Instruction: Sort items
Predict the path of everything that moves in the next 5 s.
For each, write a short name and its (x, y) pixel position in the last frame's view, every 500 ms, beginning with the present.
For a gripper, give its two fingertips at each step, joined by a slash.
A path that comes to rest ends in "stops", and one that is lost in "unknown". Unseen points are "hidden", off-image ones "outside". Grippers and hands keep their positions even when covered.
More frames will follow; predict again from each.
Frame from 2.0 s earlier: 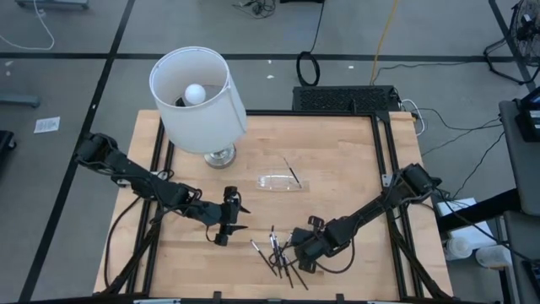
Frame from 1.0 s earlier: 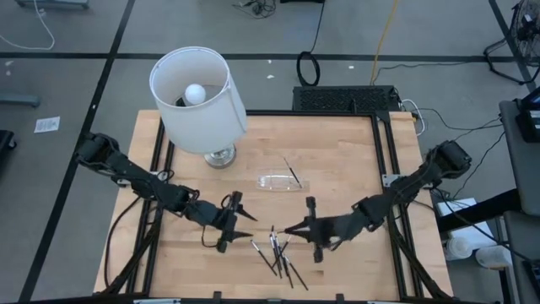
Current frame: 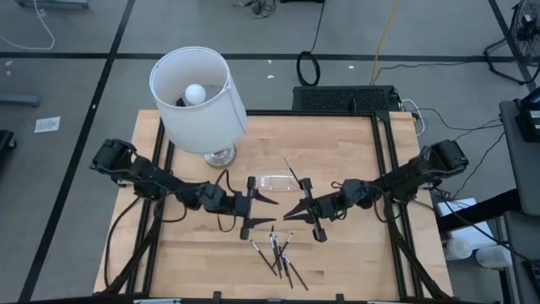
thin black makeup brush: (285, 219) (282, 209) (281, 205) (281, 203) (281, 204) (281, 200) (273, 182) (258, 172) (256, 172) (262, 174) (265, 175)
robot's left gripper: (278, 202)/(277, 218) (283, 202)/(281, 218) (285, 196)/(282, 211) (285, 197)/(283, 205) (283, 205)/(283, 205) (284, 198)/(284, 199) (276, 183)/(276, 184) (254, 169)/(254, 170) (257, 170)/(257, 171) (262, 171)/(262, 171) (265, 171)/(265, 172)
robot's right gripper: (285, 216)/(285, 216) (282, 207)/(282, 207) (281, 201)/(281, 201) (280, 200)/(280, 200) (280, 201)/(280, 201) (280, 206)/(279, 199) (282, 212)/(281, 198) (287, 216)/(287, 201) stops

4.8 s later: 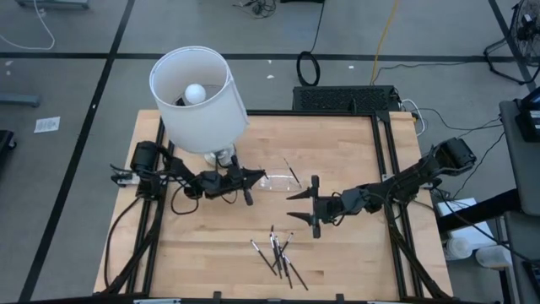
robot's left gripper: (265, 171)/(265, 172) (265, 173)/(265, 173) (269, 175)/(269, 175) (267, 172)/(270, 178) (248, 179)/(250, 188) (239, 203)/(239, 204) (239, 211)/(239, 212) (238, 210)/(238, 212) (215, 206)/(215, 206) (201, 198)/(201, 199) (206, 195)/(206, 197)
robot's right gripper: (287, 212)/(287, 199) (287, 212)/(287, 199) (286, 209)/(286, 196) (286, 209)/(286, 196) (286, 210)/(286, 196) (284, 199)/(285, 186) (283, 204)/(283, 192) (283, 200)/(283, 197) (283, 201)/(283, 201) stops

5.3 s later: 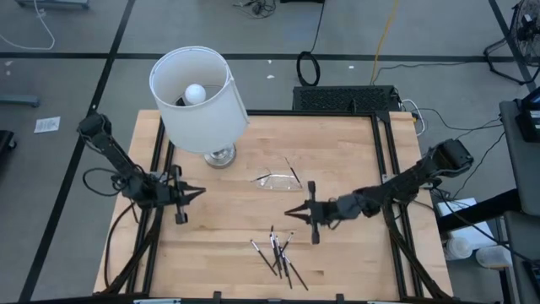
robot's right gripper: (285, 214)/(285, 214) (279, 244)/(279, 244) (279, 263)/(279, 263) (298, 279)/(298, 279) (291, 273)/(294, 263) (292, 270)/(295, 259) (305, 257)/(309, 247) (314, 254)/(316, 248) (314, 250)/(314, 250) (297, 233)/(297, 233) (290, 204)/(290, 204)

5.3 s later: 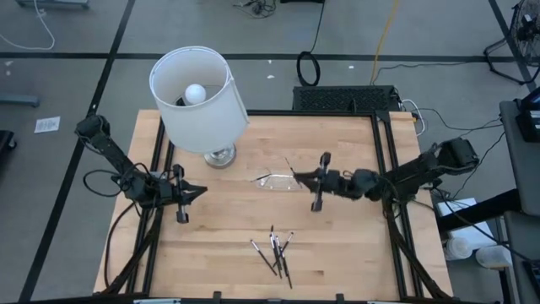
robot's right gripper: (294, 174)/(294, 174) (286, 166)/(286, 166) (286, 165)/(286, 165) (295, 167)/(295, 167) (292, 166)/(292, 166) (289, 167)/(289, 167) (290, 170)/(290, 170) (292, 169)/(292, 169) (287, 169)/(287, 169) (286, 169)/(288, 168) (294, 178)/(295, 176)

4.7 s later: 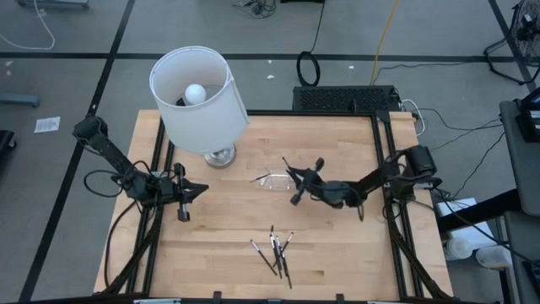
black makeup brush with silver ferrule: (283, 250) (283, 250) (283, 250) (283, 250) (283, 250) (283, 250) (283, 250) (283, 250) (286, 250) (290, 249) (294, 248)
black makeup brush with pale tip: (286, 269) (286, 269) (286, 269) (286, 269) (286, 269) (286, 269) (286, 269) (286, 269) (293, 274) (301, 280) (310, 287)
robot's left gripper: (208, 186)/(209, 188) (208, 187)/(209, 188) (209, 193)/(209, 194) (209, 192)/(209, 194) (209, 192)/(209, 194) (210, 195)/(210, 197) (207, 214)/(207, 216) stops
robot's right gripper: (286, 169)/(287, 167) (302, 211)/(303, 209) (294, 256)/(294, 256) (289, 264)/(289, 264) (285, 275)/(283, 273) (277, 250)/(277, 250) (276, 266)/(278, 264) (284, 251)/(293, 247) (281, 241)/(291, 239) (294, 239)/(300, 236) (298, 232)/(298, 232)

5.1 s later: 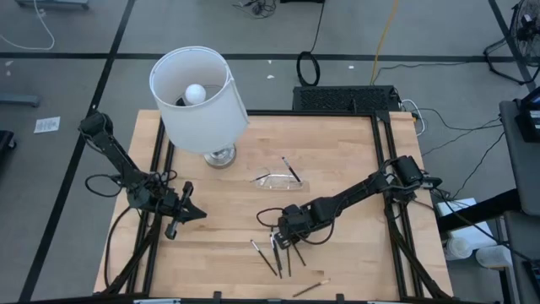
black makeup brush with silver ferrule: (294, 248) (288, 229) (288, 221) (284, 210) (274, 212) (265, 217) (257, 224) stops
robot's left gripper: (206, 215)/(206, 217) (206, 215)/(206, 217) (207, 215)/(206, 217) (207, 214)/(206, 215) (206, 203)/(205, 205) (215, 213)/(215, 214) (241, 214)/(241, 219) (233, 213)/(231, 227) (226, 211)/(224, 225) stops
robot's right gripper: (298, 231)/(298, 231) (293, 216)/(293, 216) (287, 212)/(287, 212) (278, 205)/(278, 205) (264, 208)/(264, 208) (261, 225)/(261, 225) (263, 217)/(263, 217) (266, 227)/(266, 226) (256, 234)/(257, 223) (258, 230)/(258, 222) (257, 222)/(257, 221)

